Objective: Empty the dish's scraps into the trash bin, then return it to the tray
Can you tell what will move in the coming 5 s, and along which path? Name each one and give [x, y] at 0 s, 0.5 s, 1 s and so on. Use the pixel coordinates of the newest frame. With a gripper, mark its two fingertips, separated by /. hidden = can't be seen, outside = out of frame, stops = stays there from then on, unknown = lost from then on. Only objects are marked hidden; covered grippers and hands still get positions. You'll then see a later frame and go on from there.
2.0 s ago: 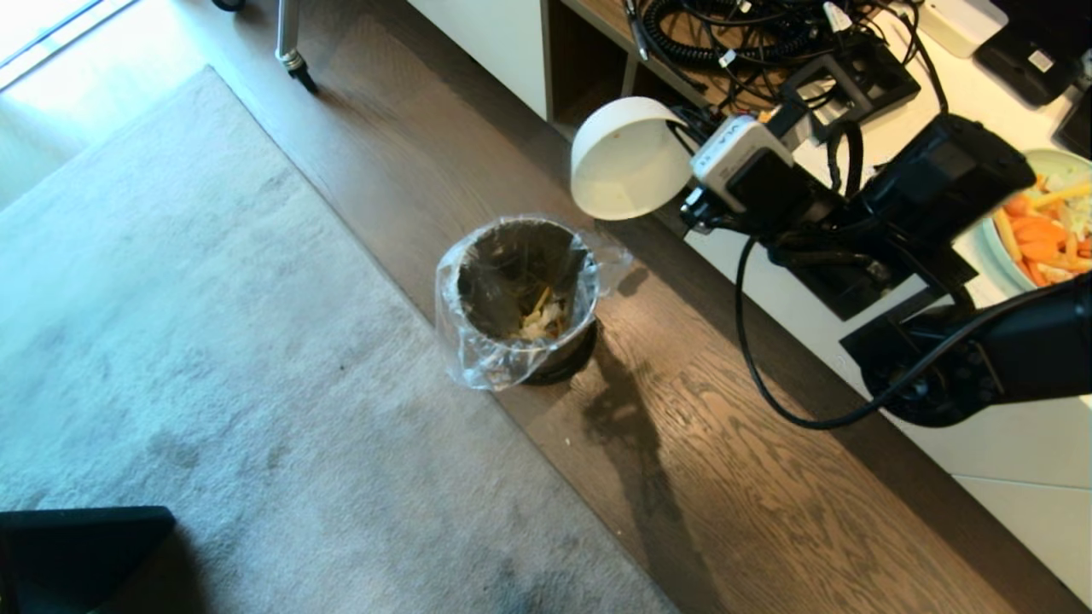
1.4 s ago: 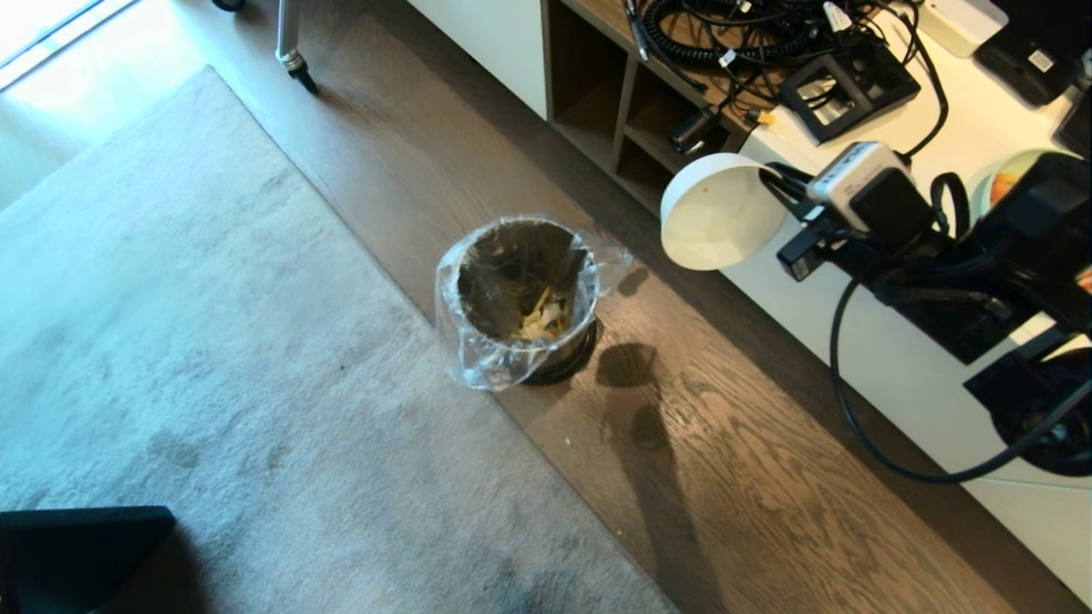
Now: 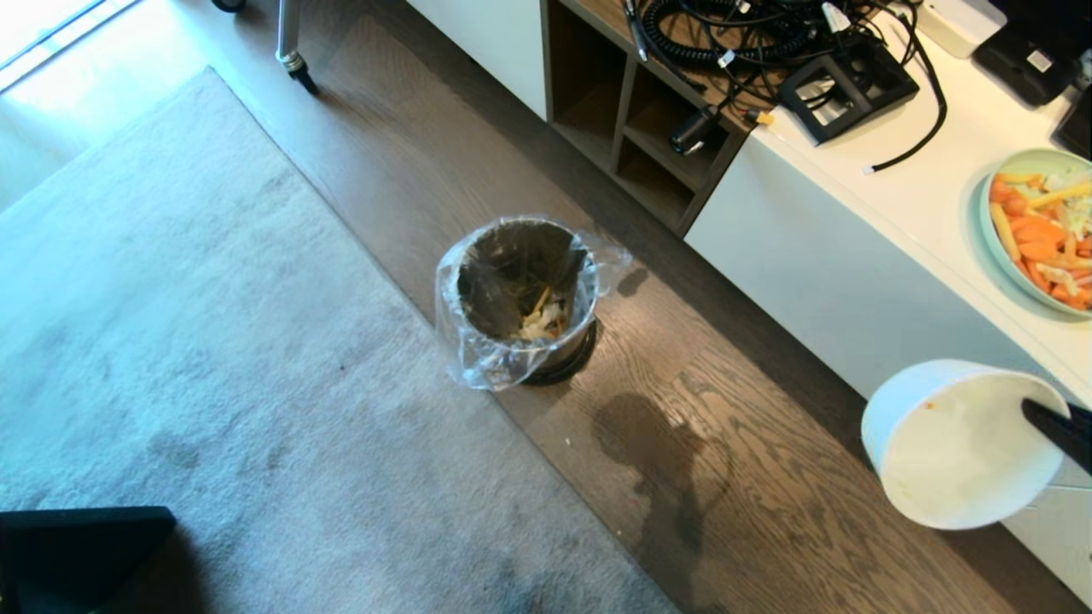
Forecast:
white bowl: [966, 443] [982, 518] [998, 592] [1022, 599] stops
robot's right gripper: [1025, 404]/[1029, 401] [1068, 562]/[1071, 560] outside outside outside stops

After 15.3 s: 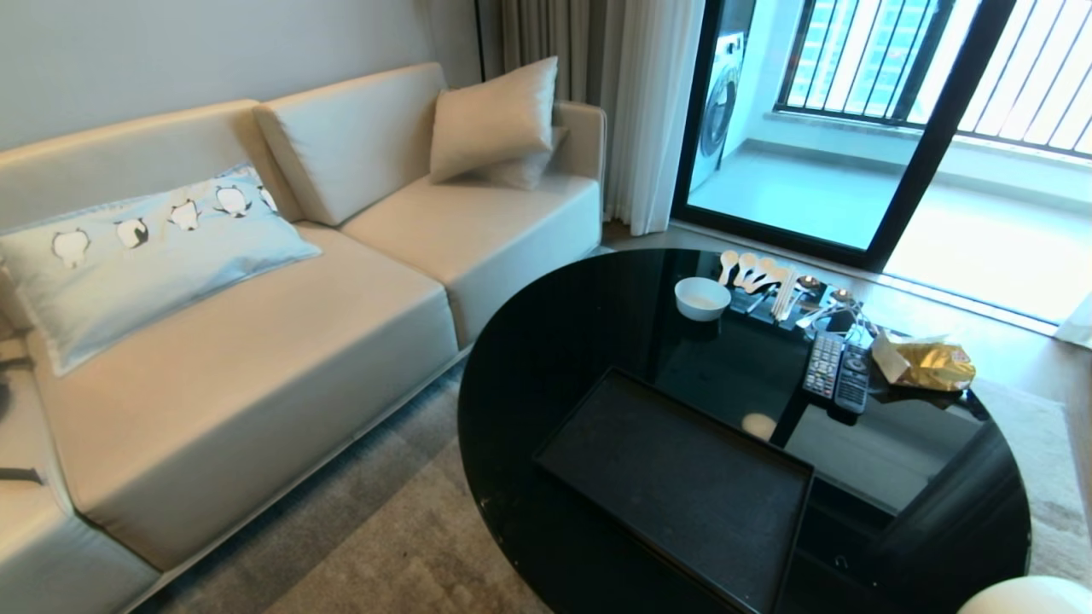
white bowl: [1032, 599] [1038, 579] [997, 551] [874, 518] [731, 504] [626, 477] [619, 441] [654, 435] [689, 444] [703, 451] [717, 458]
robot's right gripper: outside outside [1087, 499]/[1090, 496] [879, 448]/[881, 444] [744, 459]/[746, 457] [660, 470]/[662, 469] [655, 447]/[657, 448] [691, 442]/[694, 443] [736, 464]/[739, 465] [744, 472]/[763, 483] [732, 431]/[785, 457]

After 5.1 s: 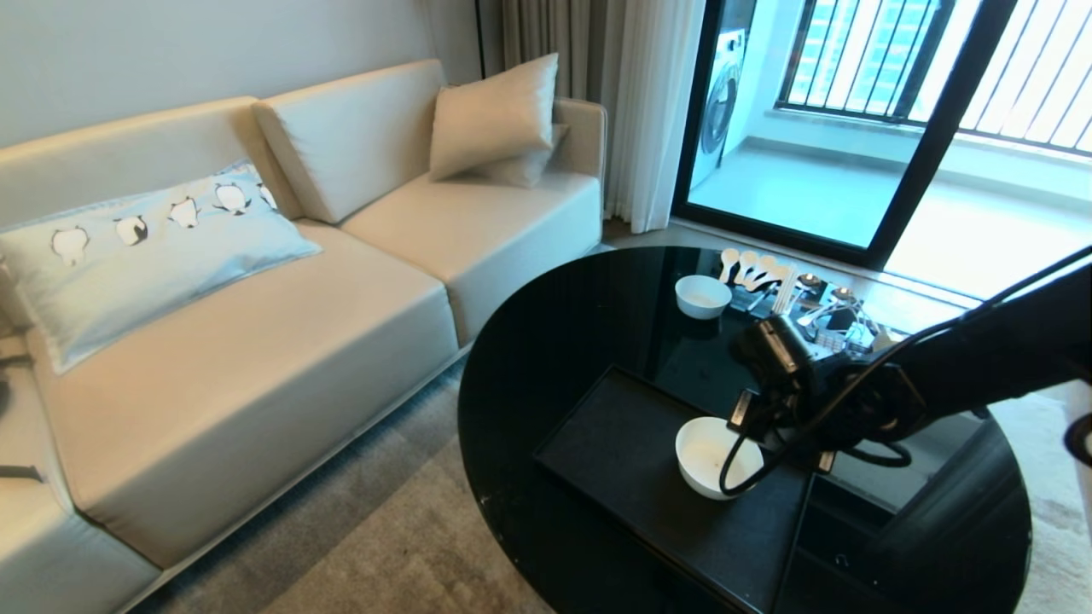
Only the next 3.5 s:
robot's right gripper: [733, 423]/[790, 450] [769, 365]/[848, 359] [913, 331]/[954, 321] outside outside outside outside outside

